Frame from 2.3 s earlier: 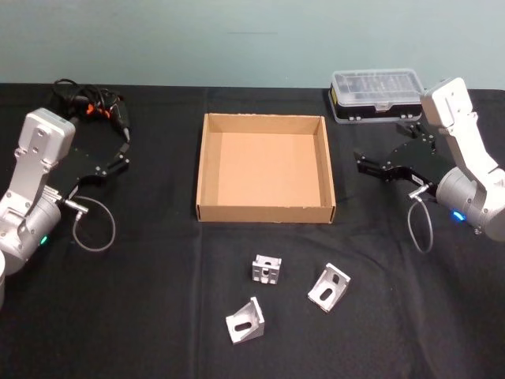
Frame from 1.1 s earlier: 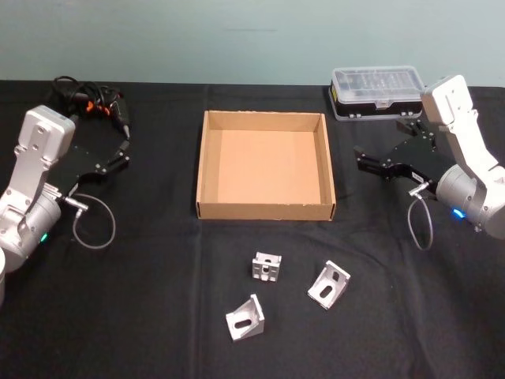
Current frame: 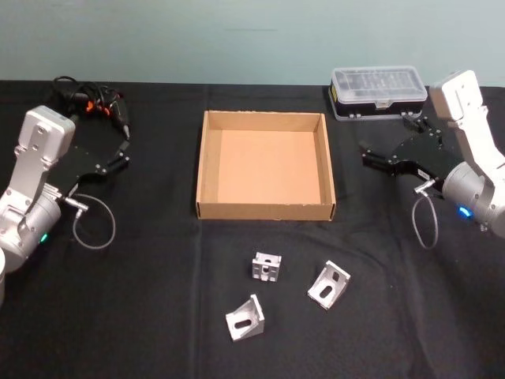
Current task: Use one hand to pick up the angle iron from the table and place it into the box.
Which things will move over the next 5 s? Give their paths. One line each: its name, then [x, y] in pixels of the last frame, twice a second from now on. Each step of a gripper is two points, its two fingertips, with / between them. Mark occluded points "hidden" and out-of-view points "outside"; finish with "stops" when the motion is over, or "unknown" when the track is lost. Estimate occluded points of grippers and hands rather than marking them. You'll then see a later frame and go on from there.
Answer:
silver slotted angle bracket: [329, 287] [329, 287] [329, 287] [329, 287] [329, 287] [329, 287] [329, 284] [328, 274] [327, 265] [327, 212] [319, 145]
robot's right gripper: [363, 149]/[404, 122] [366, 133]/[408, 105] [351, 180]/[388, 149] [331, 247]/[362, 212] [320, 283]/[349, 247] [323, 296]/[351, 259] [327, 291]/[348, 263] [333, 278]/[341, 268] [334, 274]/[336, 271] [340, 203]/[343, 199] [330, 118]/[333, 114]

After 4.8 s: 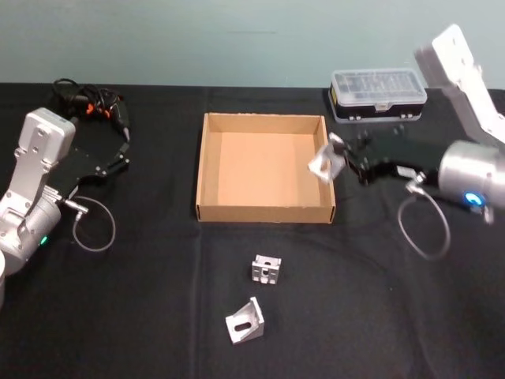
silver slotted angle bracket: [328, 158] [309, 131] [294, 131] [289, 143] [290, 151] [289, 156] stops
robot's right gripper: [339, 148]/[342, 144] [316, 105]/[320, 102] [297, 120]/[300, 117] [293, 134]/[296, 131] [292, 142]/[296, 138] [287, 143]/[303, 127] [288, 131]/[318, 93] [288, 156]/[314, 110] [292, 212]/[311, 163] [286, 262]/[299, 210] [283, 280]/[294, 228]

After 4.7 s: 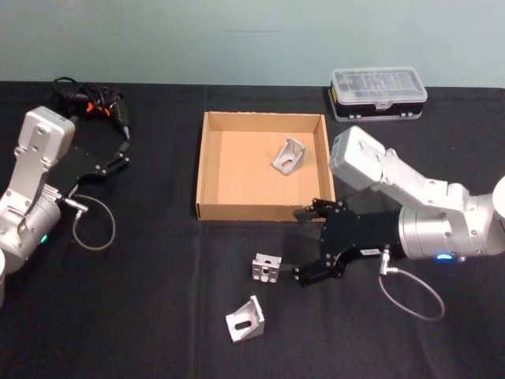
silver slotted angle bracket: [267, 268] [267, 268] [267, 268] [267, 268] [267, 268] [267, 268] [267, 267] [268, 265] [271, 240] [279, 180] [280, 146]
robot's right gripper: [286, 270]/[298, 218] [280, 285]/[291, 233] [273, 294]/[283, 243] [268, 299]/[278, 248] [262, 298]/[272, 247] [261, 298]/[270, 251] [263, 287]/[268, 262] [266, 277]/[267, 269] [267, 266]/[268, 258] [276, 190]/[279, 183] [273, 151]/[276, 144]

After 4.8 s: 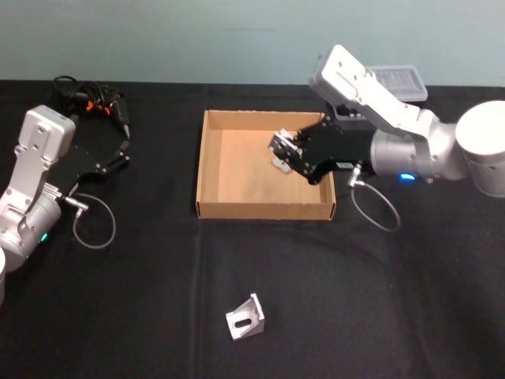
silver slotted angle bracket: [283, 144] [275, 150] [266, 157] [268, 171] stops
robot's right gripper: [280, 155]/[282, 149] [263, 155]/[266, 149] [260, 163]/[262, 158] [258, 171]/[264, 159] [258, 178]/[273, 147] [272, 169]/[292, 125] [291, 185]/[307, 132] [284, 260]/[288, 203] [273, 306]/[270, 247] [270, 333]/[262, 273] [268, 341]/[259, 282]

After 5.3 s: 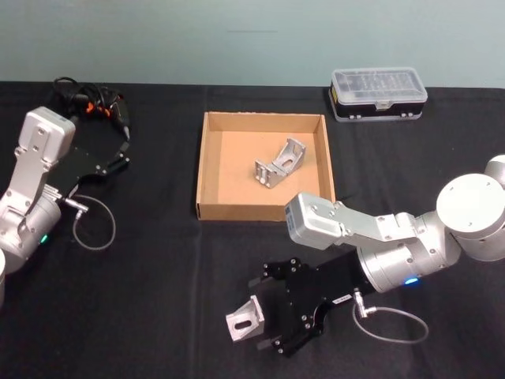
silver slotted angle bracket: [246, 321] [246, 321] [246, 321] [246, 321] [245, 319] [245, 317] [237, 265] [266, 156] [272, 120] [267, 125] [258, 128]
robot's right gripper: [264, 348]/[254, 289] [262, 352]/[253, 294] [259, 347]/[251, 290] [257, 342]/[250, 286] [255, 337]/[250, 296] [255, 329]/[252, 302] [247, 278]/[246, 251] [271, 170]/[279, 146] [275, 131]/[287, 111] [268, 135]/[280, 117] [257, 139]/[268, 122]

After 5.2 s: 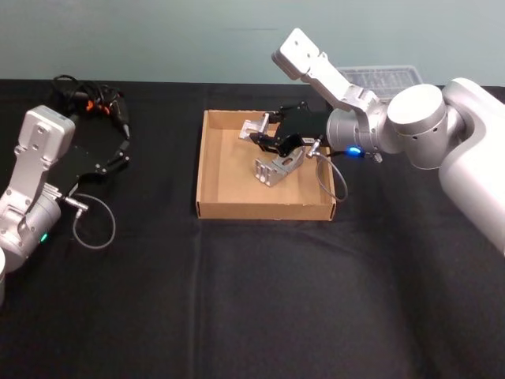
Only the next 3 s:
silver slotted angle bracket: [254, 129] [256, 149] stops
robot's right gripper: [256, 139]/[267, 122] [251, 146]/[271, 117] [255, 137]/[281, 102] [303, 105]/[341, 74] [364, 125]/[410, 101] [370, 151]/[416, 130] [370, 149]/[416, 128]

